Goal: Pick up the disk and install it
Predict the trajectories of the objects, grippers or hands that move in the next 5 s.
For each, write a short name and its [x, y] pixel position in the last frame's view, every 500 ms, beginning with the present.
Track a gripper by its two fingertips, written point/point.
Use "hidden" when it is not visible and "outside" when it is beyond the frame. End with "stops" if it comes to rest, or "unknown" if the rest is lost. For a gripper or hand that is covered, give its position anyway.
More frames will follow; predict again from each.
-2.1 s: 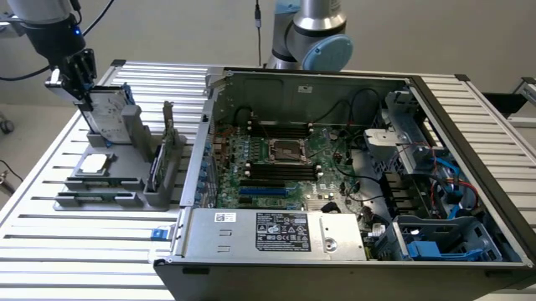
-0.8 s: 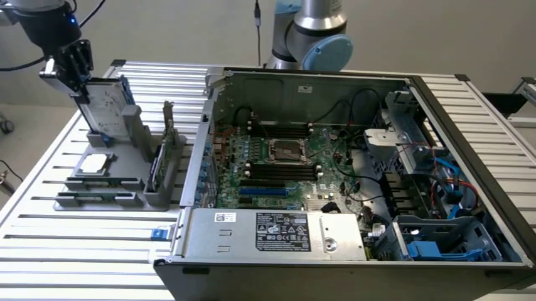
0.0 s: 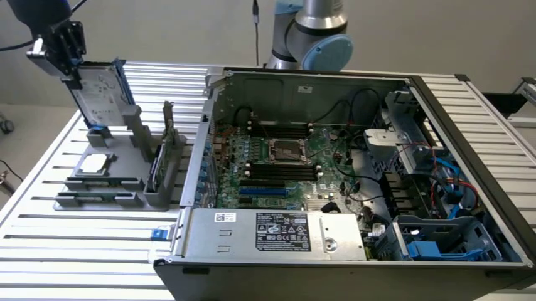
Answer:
hard disk in blue caddy: [102, 94] [99, 85] [98, 75] [103, 65] [110, 54] [119, 43] [128, 34] [139, 31] [151, 30] [163, 29] [174, 27]
black two-finger gripper: [75, 89]/[77, 84] [71, 78]/[72, 73] [68, 67]/[70, 62] [73, 57]/[74, 52] [80, 45]/[82, 40] [87, 33]/[89, 28] [95, 22]/[97, 17] [108, 18]/[109, 13] [120, 16]/[122, 11] [133, 14]/[135, 9] [146, 12]/[147, 7]

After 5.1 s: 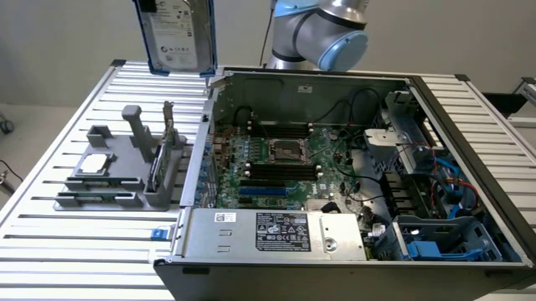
hard disk in blue caddy: [177, 27] [189, 28] [200, 31] [211, 34] [218, 40] [229, 42] [243, 43] [256, 43] [268, 41] [280, 39] [293, 36]
black two-finger gripper: [149, 12]/[150, 7] [161, 13]/[162, 8] [173, 17]/[173, 12] [183, 21]/[184, 16] [191, 28]/[192, 23] [203, 31]/[204, 26] [218, 31]/[219, 26] [232, 30]/[233, 25] [245, 29]/[245, 24] [257, 27]/[257, 22] [272, 23]/[272, 18]

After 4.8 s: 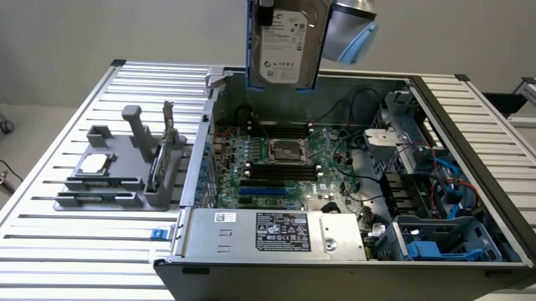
hard disk in blue caddy: [286, 38] [304, 34] [321, 33] [335, 38] [346, 43] [356, 50] [367, 56] [379, 61] [392, 68] [409, 75] [426, 82]
black two-finger gripper: [265, 25]/[265, 20] [283, 20]/[283, 15] [301, 20]/[301, 15] [315, 25]/[315, 20] [326, 30]/[325, 25] [335, 36]/[335, 31] [346, 42]/[345, 37] [357, 49]/[356, 43] [370, 56]/[369, 50] [388, 64]/[386, 57] [405, 71]/[403, 65]

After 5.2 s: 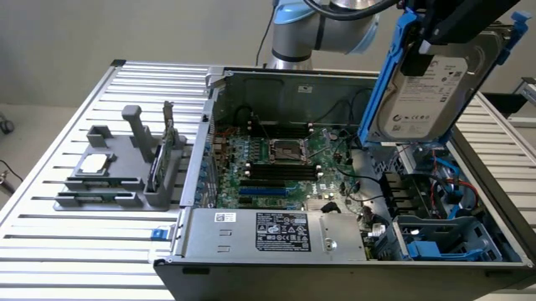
hard disk in blue caddy: [433, 85] [452, 94] [471, 103] [482, 115] [491, 130] [497, 148] [499, 160] [499, 169] [498, 176] stops
black two-finger gripper: [412, 74]/[410, 68] [433, 83]/[430, 76] [455, 91]/[451, 84] [468, 105]/[464, 98] [479, 121]/[474, 113] [484, 140]/[480, 133] [486, 154]/[482, 145] [487, 164]/[482, 155] [487, 171]/[482, 163] [485, 173]/[481, 164] [483, 174]/[479, 165]

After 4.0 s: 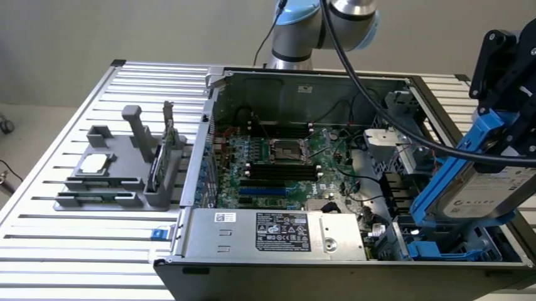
hard disk in blue caddy: [498, 176] [496, 177] [495, 178] [493, 179] [492, 180] [492, 180] [492, 180] [487, 183] [485, 186] stops
black two-finger gripper: [487, 171]/[482, 163] [485, 173]/[481, 164] [483, 174]/[479, 165] [481, 175]/[477, 167] [480, 176]/[476, 167] [480, 176]/[476, 167] [480, 176]/[476, 167] [476, 180]/[472, 172] [475, 183]/[470, 175] stops

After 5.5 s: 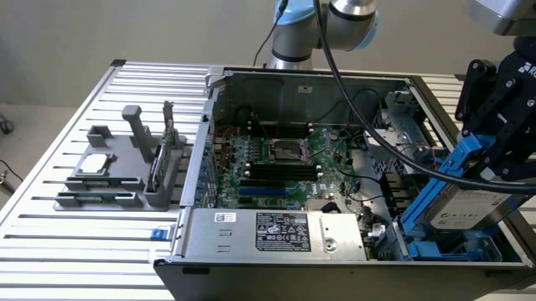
hard disk in blue caddy: [482, 191] [479, 194] [477, 195] [475, 196] [473, 198] [471, 200] [468, 204] [466, 207] [462, 211] [459, 215] [456, 219]
black two-finger gripper: [471, 189]/[466, 181] [468, 191]/[464, 182] [466, 192]/[462, 184] [464, 193]/[460, 185] [462, 195]/[457, 187] [459, 198]/[455, 190] [456, 202]/[452, 193] [453, 205]/[449, 196] [449, 210]/[445, 202] [445, 215]/[441, 207] [441, 219]/[436, 211]

